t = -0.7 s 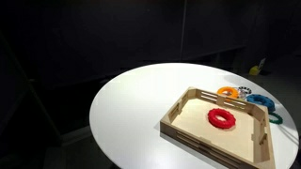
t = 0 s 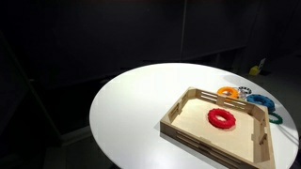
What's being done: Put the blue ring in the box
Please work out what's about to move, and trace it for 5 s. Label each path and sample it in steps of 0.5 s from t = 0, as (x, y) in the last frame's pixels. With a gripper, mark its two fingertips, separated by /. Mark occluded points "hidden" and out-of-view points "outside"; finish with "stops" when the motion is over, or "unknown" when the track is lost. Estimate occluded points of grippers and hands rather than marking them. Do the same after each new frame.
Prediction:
blue ring: (261, 102) (261, 102) (261, 102) (261, 102) (261, 102) (261, 102) (259, 99) (257, 96) (255, 94) (252, 97) (245, 101)
gripper: outside outside (294, 80)/(284, 87) (283, 90)/(273, 97) (274, 94)/(264, 101) (267, 97)/(261, 101) (263, 96)/(260, 99) (263, 92)/(260, 95) (259, 92)/(256, 94) (255, 95)/(252, 97) (249, 98)/(246, 101)

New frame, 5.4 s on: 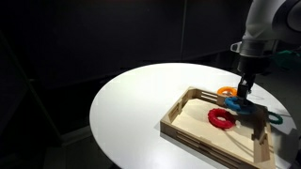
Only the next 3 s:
blue ring: (240, 105) (235, 112) (238, 114) stops
gripper: (243, 101)/(240, 104) (239, 100)/(236, 106) (245, 95)/(238, 106) (254, 91)/(246, 99) (260, 80)/(250, 87) (275, 66)/(265, 72) (296, 48)/(286, 53)

